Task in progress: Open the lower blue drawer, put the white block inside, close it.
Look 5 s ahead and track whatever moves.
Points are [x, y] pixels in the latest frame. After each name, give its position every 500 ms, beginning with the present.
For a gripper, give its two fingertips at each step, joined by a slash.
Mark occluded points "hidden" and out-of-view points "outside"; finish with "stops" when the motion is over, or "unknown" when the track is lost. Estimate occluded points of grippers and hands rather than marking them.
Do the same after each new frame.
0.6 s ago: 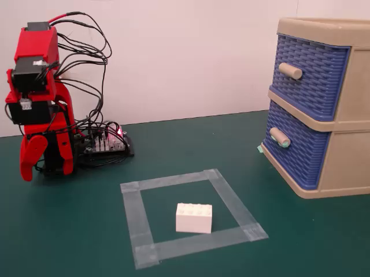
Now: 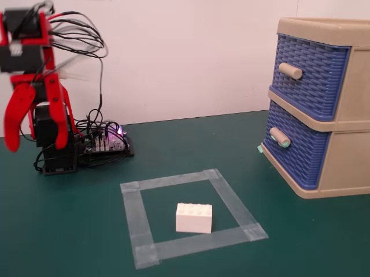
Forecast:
white block: [194, 218] [194, 218] [194, 218] [194, 218] [194, 218] [194, 218] [194, 218] [194, 218] [194, 218] [195, 218] [203, 141]
blue drawer with green-marked handle: [325, 141] [325, 141] [325, 141] [325, 141] [325, 141] [301, 143] [265, 145] stops
red robot gripper: [61, 148]/[13, 152] [140, 137]/[107, 151] [218, 126]/[202, 150] [282, 118]/[279, 149] [286, 122]/[281, 149] [253, 130]/[246, 146] [206, 125]/[194, 149] [177, 155]/[164, 167] [199, 198]/[187, 215] [205, 209]/[194, 232] [216, 135]/[204, 157]

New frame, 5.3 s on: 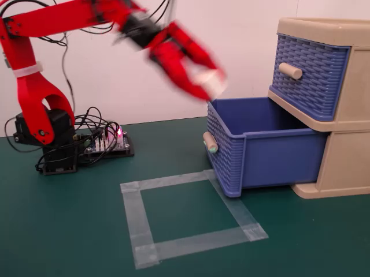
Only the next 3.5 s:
blue drawer with green-marked handle: [265, 145] [265, 145] [272, 145] [305, 143] [325, 141] stops
red robot gripper: [224, 77]/[210, 99] [245, 76]/[230, 103] [241, 59]/[222, 91] [266, 103]/[246, 128] [232, 128]/[201, 141] [140, 136]/[96, 138] [95, 160]/[53, 165] [68, 174]/[28, 181]

